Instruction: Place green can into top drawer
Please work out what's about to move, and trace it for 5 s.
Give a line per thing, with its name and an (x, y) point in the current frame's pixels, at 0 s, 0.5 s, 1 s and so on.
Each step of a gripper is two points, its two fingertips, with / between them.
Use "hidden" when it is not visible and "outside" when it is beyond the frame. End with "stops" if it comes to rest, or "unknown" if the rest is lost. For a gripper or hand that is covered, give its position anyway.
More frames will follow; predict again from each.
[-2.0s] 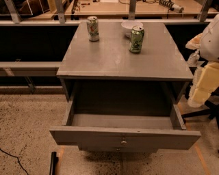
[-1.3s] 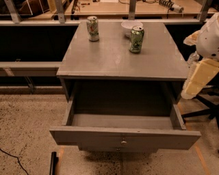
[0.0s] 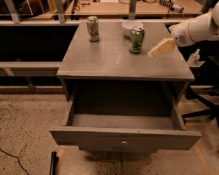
green can: (137, 40) (137, 40) (137, 40) (136, 40) (136, 39) (138, 42) (142, 45) (144, 54) (143, 60) (144, 68) (143, 75)
robot gripper with tan fingers: (149, 55)/(169, 28) (145, 54)/(166, 30) (137, 50)/(159, 31) (130, 44)/(148, 31) (126, 39)/(134, 30) (129, 40)/(136, 32) (134, 43)/(140, 35) (135, 52)/(141, 44) (134, 57)/(140, 50) (135, 64)/(141, 57) (134, 71)/(140, 64)

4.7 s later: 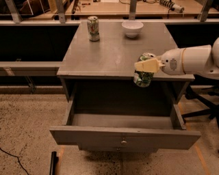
green can: (144, 70) (143, 77) (141, 84) (137, 89) (133, 99) (131, 101) (129, 104) (128, 106) (129, 107) stops
robot gripper with tan fingers: (135, 66)/(141, 59) (133, 74)/(139, 66) (132, 82)/(138, 73) (128, 87)/(134, 79) (125, 98)/(131, 89) (123, 102)/(129, 92) (121, 105)/(127, 95) (119, 108)/(126, 96) (122, 110)/(135, 92) (128, 109)/(143, 90) (139, 98)/(144, 92)

